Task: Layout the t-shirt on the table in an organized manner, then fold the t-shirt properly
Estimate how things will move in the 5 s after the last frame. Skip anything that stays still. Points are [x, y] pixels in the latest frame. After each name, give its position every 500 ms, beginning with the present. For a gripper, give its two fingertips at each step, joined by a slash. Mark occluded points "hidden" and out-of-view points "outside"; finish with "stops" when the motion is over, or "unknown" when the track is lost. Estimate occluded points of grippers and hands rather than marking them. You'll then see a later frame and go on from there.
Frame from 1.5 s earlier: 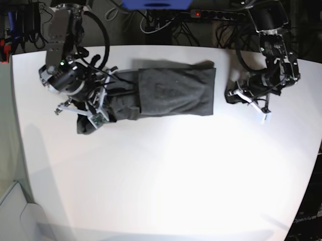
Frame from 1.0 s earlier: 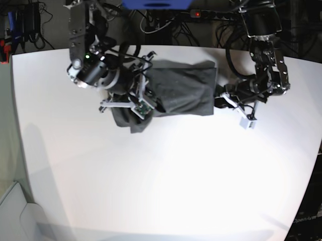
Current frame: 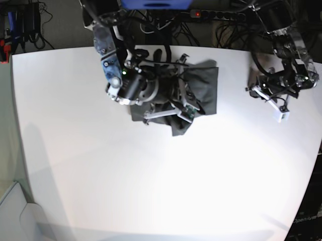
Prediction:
dark grey t-shirt: [175, 95] [178, 94] [181, 93] [182, 92] [182, 92] [182, 92] [182, 92] [182, 92] [182, 92] [179, 95] [169, 106]
robot's left gripper: [253, 94]/[253, 94] [265, 90]/[265, 90] [264, 88]/[264, 88] [265, 88]/[265, 88] [264, 87]/[264, 87] [264, 85]/[264, 85] [263, 56]/[263, 56] [217, 48]/[217, 48] [205, 60]/[205, 60] [218, 78]/[218, 78] [207, 105]/[207, 105]
robot's right gripper: [189, 94]/[187, 96] [203, 84]/[201, 87] [212, 80]/[204, 95] [206, 92]/[202, 100] [211, 77]/[208, 82] [226, 83]/[223, 89] [184, 106]/[180, 112] [136, 123]/[132, 128] [134, 119]/[129, 124] [131, 115]/[127, 120] [127, 118]/[123, 122]

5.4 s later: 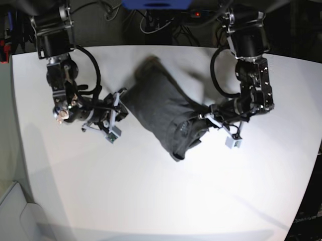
dark grey t-shirt: [164, 109] [160, 109] [159, 108] [159, 107] [159, 107] [157, 109] [155, 112] [153, 114] stops
robot's left gripper: [204, 122]/[204, 122] [175, 135]/[175, 135] [186, 137]/[186, 137] [240, 105]/[240, 105] [274, 72]/[274, 72] [282, 65]/[282, 65] [281, 68]/[281, 68] [267, 46]/[267, 46] [220, 11]/[220, 10] [208, 2]/[208, 2] [210, 10]/[210, 10]
robot's right gripper: [127, 111]/[124, 114] [146, 85]/[142, 89] [135, 91]/[132, 95] [118, 97]/[113, 102] [180, 88]/[176, 93] [167, 77]/[164, 81] [151, 82]/[147, 87] [130, 55]/[126, 59] [108, 20]/[104, 22] outside [112, 3]/[112, 4]

